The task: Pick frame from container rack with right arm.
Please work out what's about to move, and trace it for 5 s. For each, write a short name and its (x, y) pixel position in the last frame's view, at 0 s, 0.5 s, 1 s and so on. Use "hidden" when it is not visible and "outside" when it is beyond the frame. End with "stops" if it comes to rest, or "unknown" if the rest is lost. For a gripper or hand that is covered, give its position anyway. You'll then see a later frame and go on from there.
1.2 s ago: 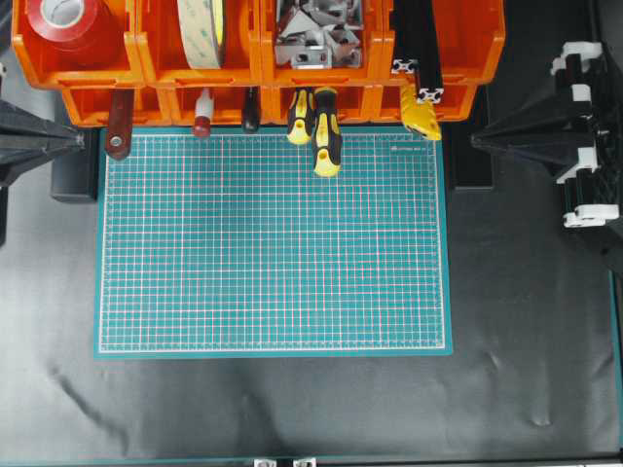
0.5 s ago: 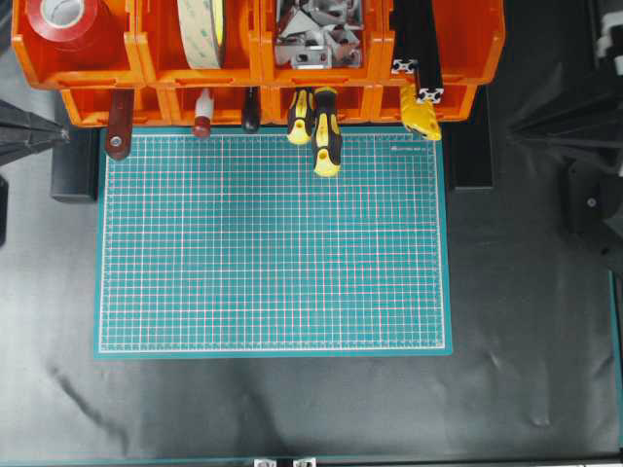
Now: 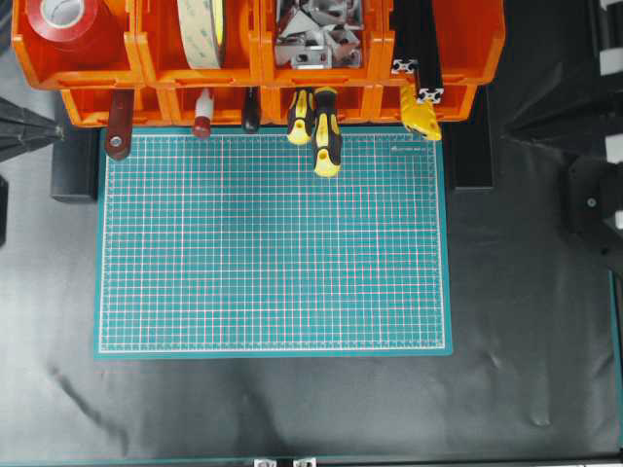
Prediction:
black aluminium extrusion frame: (425, 44) (425, 44) (425, 44) (425, 44) (425, 44) (425, 44) (442, 42) (422, 83) (354, 196) (308, 264) (280, 247)
robot's left gripper: (53, 92) (50, 101) (51, 103) (58, 112) (54, 110) (54, 109) (50, 108) (50, 106) (49, 104) (48, 91) (34, 81)
robot's right gripper: (534, 124) (470, 145) (456, 145) (453, 126) (429, 85) (434, 92) (453, 97) (457, 143) (380, 304) (346, 318) (307, 271)

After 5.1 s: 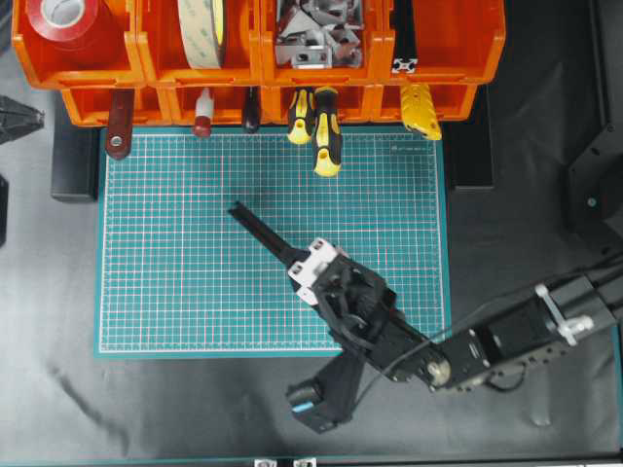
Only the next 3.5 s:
robot's left gripper: (35, 79) (36, 75) (36, 75) (28, 73) (21, 76) stops
robot's right gripper: (299, 266) (289, 265) (298, 278) (316, 297) (326, 280) (374, 249) (459, 212) (506, 177)

